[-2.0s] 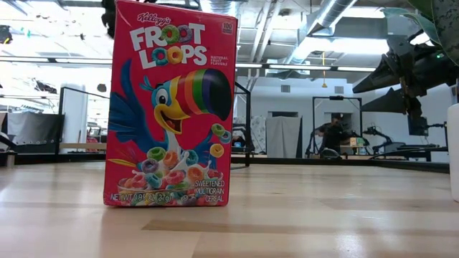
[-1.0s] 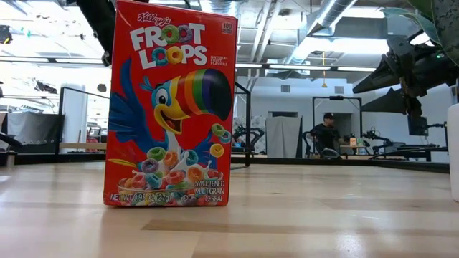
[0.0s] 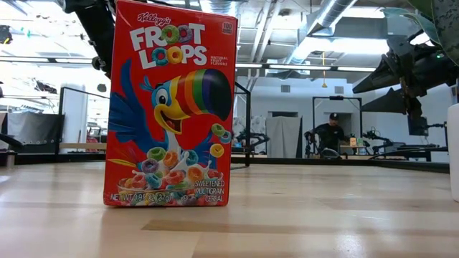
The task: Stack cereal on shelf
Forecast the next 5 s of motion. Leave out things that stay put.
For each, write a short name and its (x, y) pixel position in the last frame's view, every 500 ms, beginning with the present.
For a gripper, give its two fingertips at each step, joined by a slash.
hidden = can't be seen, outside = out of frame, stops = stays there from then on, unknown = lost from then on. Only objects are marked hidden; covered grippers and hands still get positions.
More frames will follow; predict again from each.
robot's left gripper: (135, 82)/(135, 82) (135, 81)/(135, 81) (126, 76)/(126, 76) (126, 90)/(126, 90) (129, 88)/(129, 88) (131, 86)/(131, 86) (139, 85)/(139, 85) (145, 14)/(146, 2) outside outside outside

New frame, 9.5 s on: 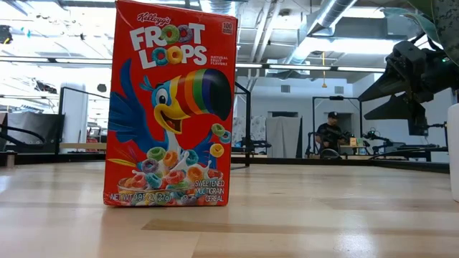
orange Mini-Wheats cereal box: hidden hidden (118, 32) (108, 71) (102, 101) (106, 107) (109, 108) (122, 115) stops
robot's left gripper: outside outside outside (135, 32)/(126, 27) (121, 71)/(111, 67) (125, 74)/(115, 71) (126, 76)/(117, 72) (128, 77)/(113, 71) (133, 62)/(121, 57) (165, 42)/(163, 38) (144, 72)/(144, 72)

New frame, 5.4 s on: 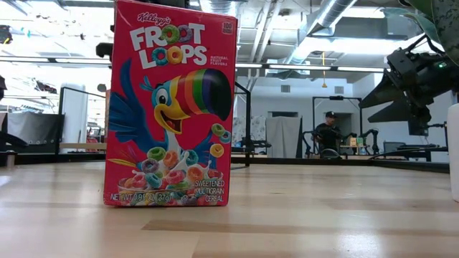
orange Mini-Wheats cereal box: (122, 116) (124, 116) (124, 117) (123, 117) (122, 117) (116, 118) (113, 118) stops
robot's left gripper: (134, 88)/(134, 88) (136, 92)/(136, 92) (144, 86)/(144, 86) (164, 94)/(164, 94) (145, 96)/(145, 96) (136, 94)/(136, 94) (132, 93)/(132, 93) (133, 93)/(133, 93) (131, 4)/(131, 2) outside outside
robot's right gripper: (360, 106)/(369, 120) (360, 105)/(369, 120) (361, 107)/(370, 121) (362, 108)/(371, 122) (362, 109)/(371, 122) (363, 110)/(372, 124) stops

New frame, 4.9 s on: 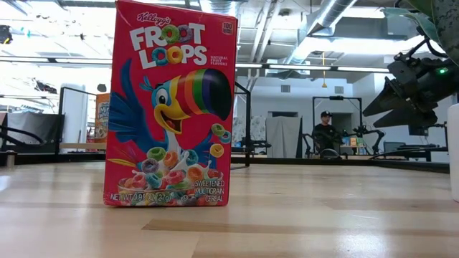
robot's left gripper: outside (199, 35)/(207, 17) (182, 40)/(191, 22) (172, 55)/(178, 44) (172, 43)/(178, 24) (170, 63)/(179, 42) (172, 62)/(178, 50) (169, 56)/(173, 48) (156, 14)/(151, 7) (165, 37)/(159, 35) (159, 61)/(151, 57)

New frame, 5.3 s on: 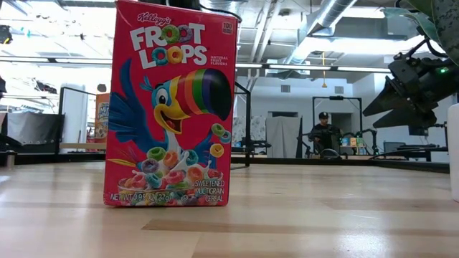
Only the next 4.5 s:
robot's left gripper: (167, 73)/(159, 72) (164, 82)/(154, 82) (165, 82)/(156, 83) (164, 82)/(155, 83) (164, 83)/(154, 83) (166, 81)/(150, 82) (169, 63)/(158, 65) (186, 47)/(184, 44) (175, 61)/(175, 61) (178, 61)/(178, 61)

